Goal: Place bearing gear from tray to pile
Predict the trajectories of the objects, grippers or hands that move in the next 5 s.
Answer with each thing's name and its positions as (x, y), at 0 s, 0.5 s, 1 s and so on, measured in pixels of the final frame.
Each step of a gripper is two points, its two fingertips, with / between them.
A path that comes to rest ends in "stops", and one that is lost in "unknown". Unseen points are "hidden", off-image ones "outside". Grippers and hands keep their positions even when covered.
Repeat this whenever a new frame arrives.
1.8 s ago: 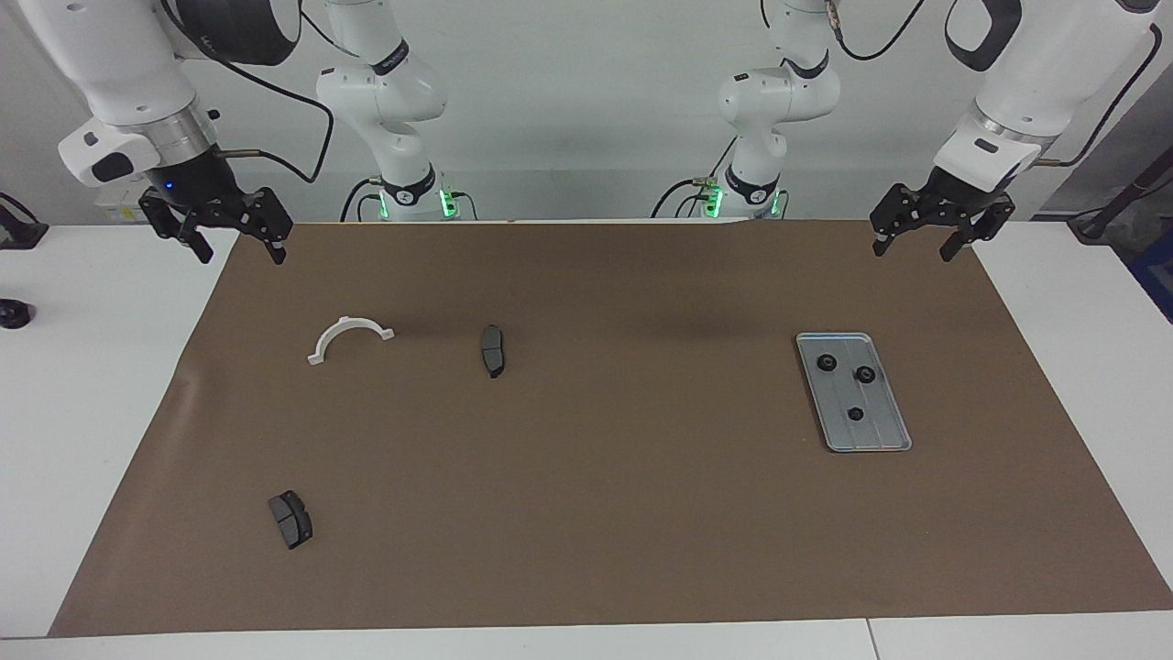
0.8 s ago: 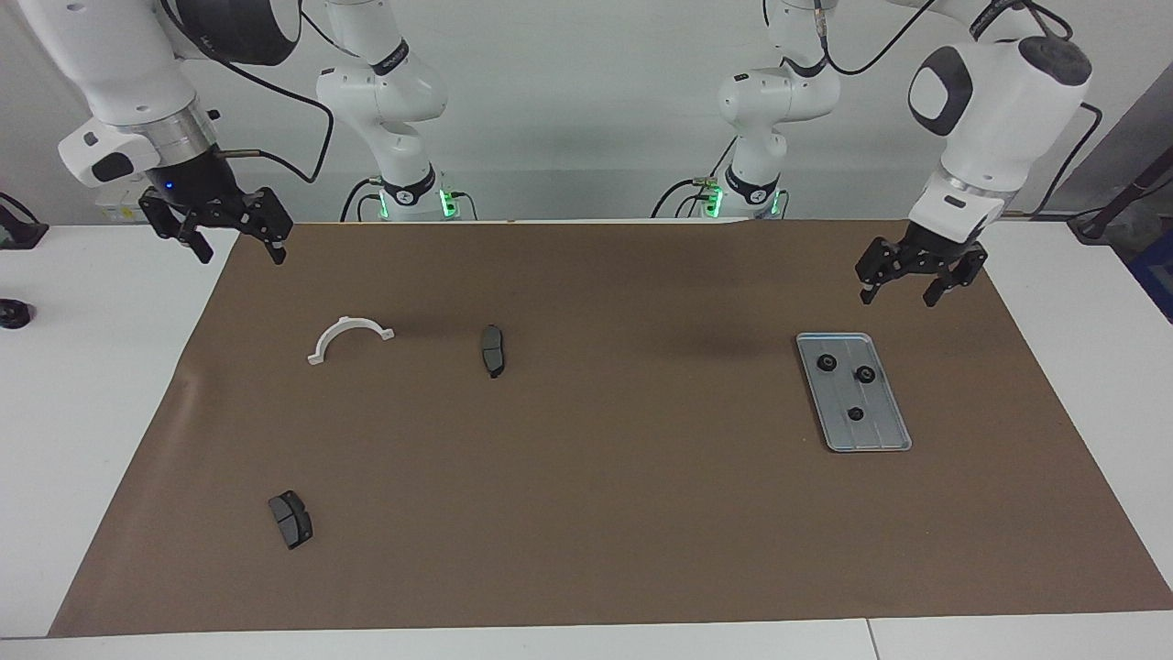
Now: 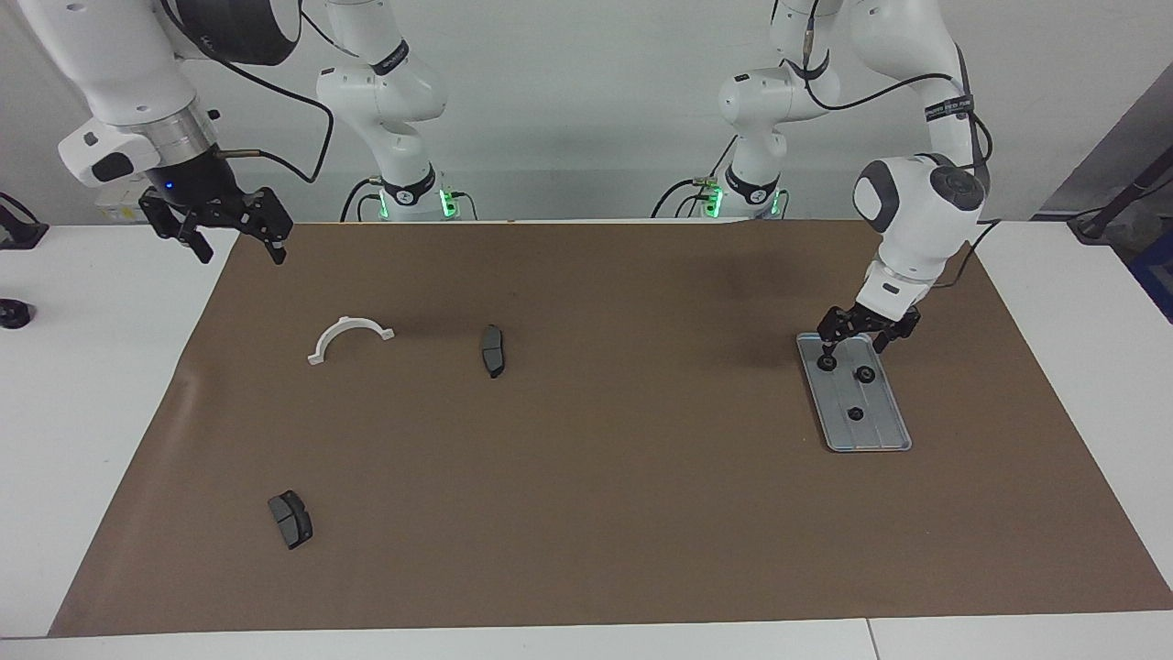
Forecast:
black bearing gear: (827, 363) (827, 363) (827, 363) (830, 363) (825, 360) (700, 367) (605, 393) (589, 398) stops
robot's left gripper: (826, 354)/(872, 351) (819, 369)/(853, 366) (816, 373)/(843, 370) (823, 375)/(838, 374) (828, 369)/(844, 368) (685, 372)/(702, 371) (587, 406)/(603, 404) (573, 407)/(603, 404) (634, 402)/(680, 387) (787, 389)/(827, 363) (880, 383)/(914, 357)
robot's right gripper: (211, 259)/(279, 260) (211, 259)/(279, 260) (209, 258)/(277, 260) (205, 258)/(272, 260) (220, 258)/(285, 262) (245, 277)/(310, 281) (376, 373)/(436, 377) (402, 416)/(461, 419) (429, 430)/(487, 433) (539, 425)/(594, 425) (580, 419)/(627, 418)

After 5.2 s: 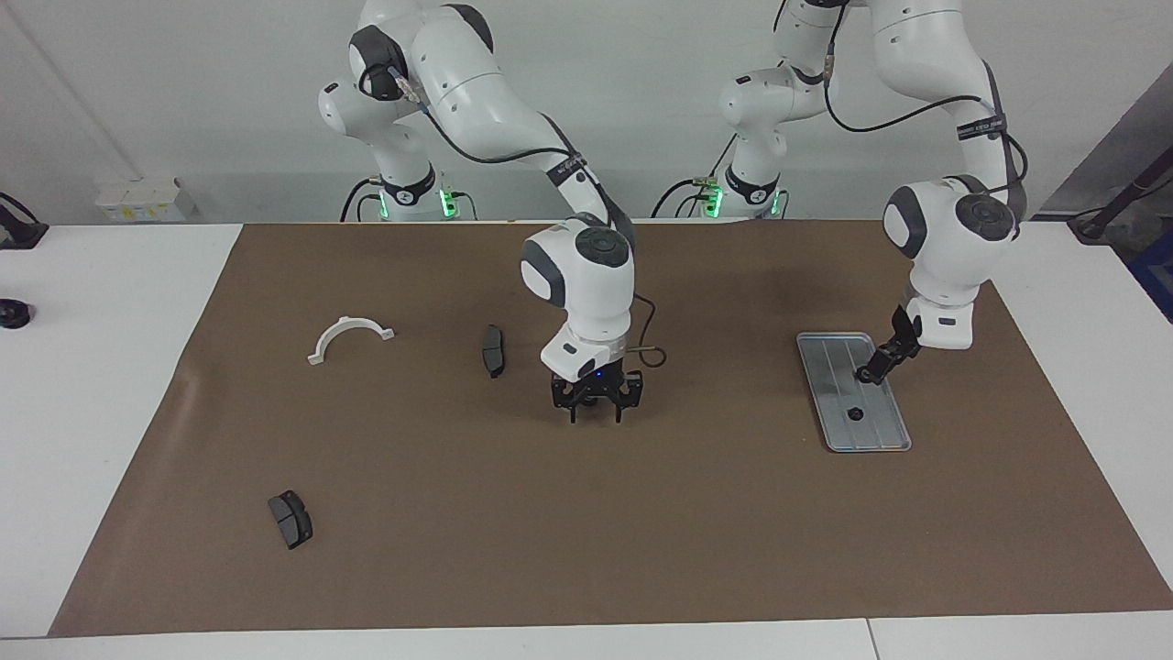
black bearing gear: (588, 398) (588, 398) (588, 398) (589, 397) (592, 395) (527, 424) (373, 453) (309, 455) (319, 455) stops
black bearing gear: (865, 374) (865, 374) (865, 374) (867, 374) (881, 365) (811, 365) (663, 380) (592, 408) stops
robot's left gripper: (874, 382)/(905, 357) (866, 389)/(881, 370) (860, 395)/(873, 376) (864, 391)/(871, 380) (880, 380)/(892, 371) (818, 375)/(836, 371) (655, 388)/(673, 387) (580, 420)/(598, 420) (575, 418)/(592, 418) (576, 412)/(625, 409) (743, 416)/(792, 402)
robot's right gripper: (574, 420)/(616, 420) (569, 418)/(605, 418) (572, 410)/(603, 411) (578, 406)/(598, 407) (584, 404)/(601, 404) (534, 428)/(551, 429) (362, 465)/(381, 466) (300, 460)/(318, 461) (295, 457)/(340, 460) (367, 460)/(417, 462) (492, 440)/(541, 440)

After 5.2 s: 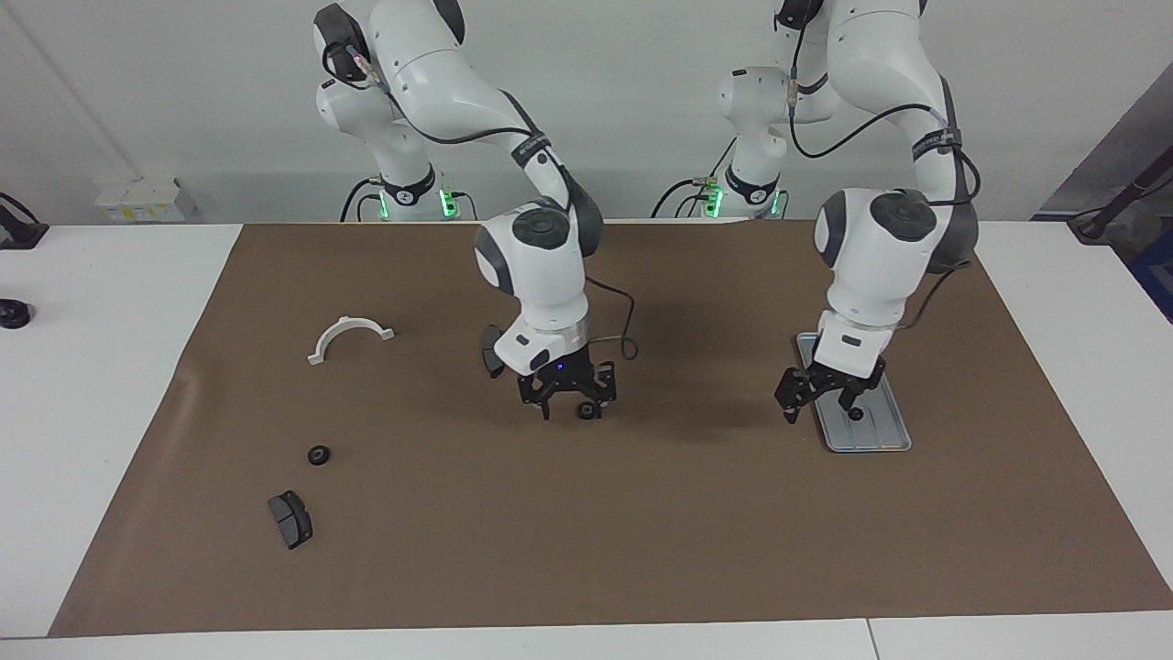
black bearing gear: (586, 411) (586, 411) (584, 410) (570, 414) (509, 435) (395, 464) (343, 484) (346, 505) stops
small black bearing gear: (856, 414) (856, 414) (856, 414) (856, 414) (856, 414) (829, 409) (726, 390) (609, 393) (588, 407) stops
robot's left gripper: (787, 420)/(837, 407) (858, 410)/(909, 405) (848, 416)/(873, 414) (848, 423)/(870, 421) (849, 426)/(859, 425) (850, 419)/(860, 418) (728, 400)/(738, 398) (589, 403)/(599, 403) (579, 414)/(593, 414) (619, 419)/(667, 413) (764, 402)/(816, 397)
robot's right gripper: (544, 418)/(592, 417) (566, 409)/(607, 407) (563, 412)/(594, 411) (569, 413)/(587, 412) (502, 441)/(522, 441) (372, 463)/(393, 463) (323, 484)/(344, 484) (333, 505)/(367, 504) (383, 502)/(429, 500) (487, 471)/(530, 468) (572, 426)/(607, 422)

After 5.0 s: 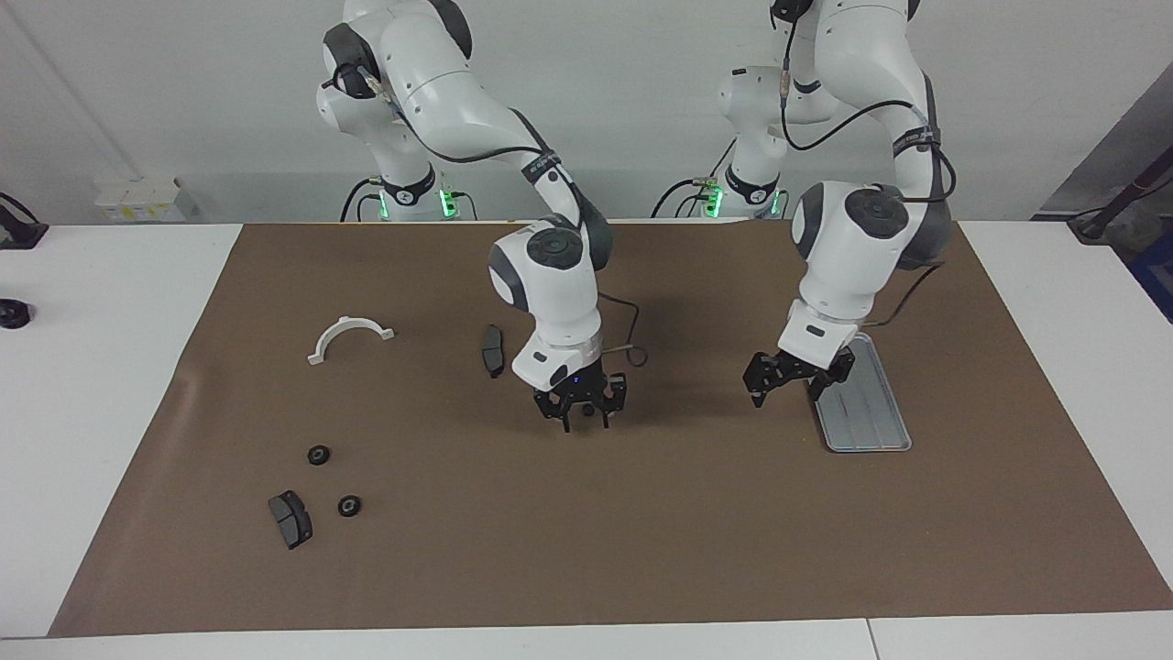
small black bearing gear: (588, 409) (588, 409) (588, 409) (588, 409) (588, 409) (586, 410) (564, 411) (526, 412) (458, 420) (364, 434) (369, 433)
robot's left gripper: (756, 404)/(808, 398) (835, 363)/(892, 369) (895, 341)/(953, 344) (899, 262)/(961, 264) (866, 262)/(925, 261) stops
robot's right gripper: (567, 429)/(603, 425) (567, 415)/(598, 412) (572, 409)/(599, 406) (574, 407)/(600, 404) (573, 407)/(598, 404) (575, 406)/(593, 404) (579, 406)/(590, 405) (549, 409)/(560, 408) (435, 418)/(448, 417) (339, 430)/(352, 429) (353, 422)/(374, 421)

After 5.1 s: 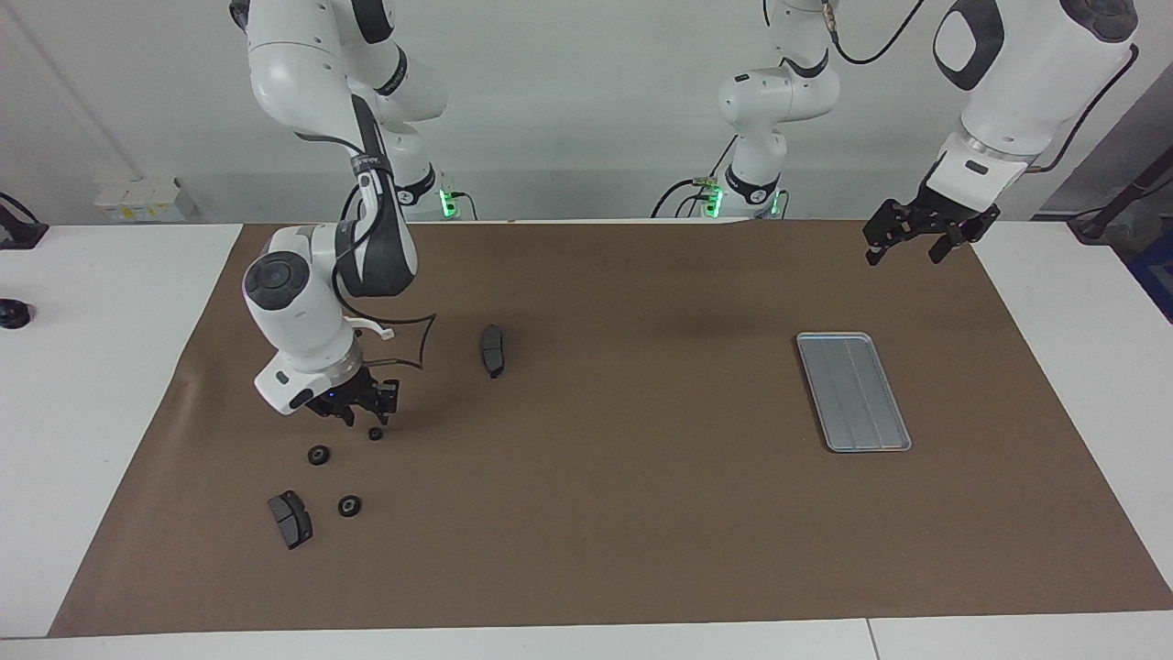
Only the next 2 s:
robot's right gripper: (354, 421)/(384, 419) (330, 386)/(377, 385) (281, 290)/(345, 291) (283, 273)/(346, 274) (282, 276)/(345, 276)

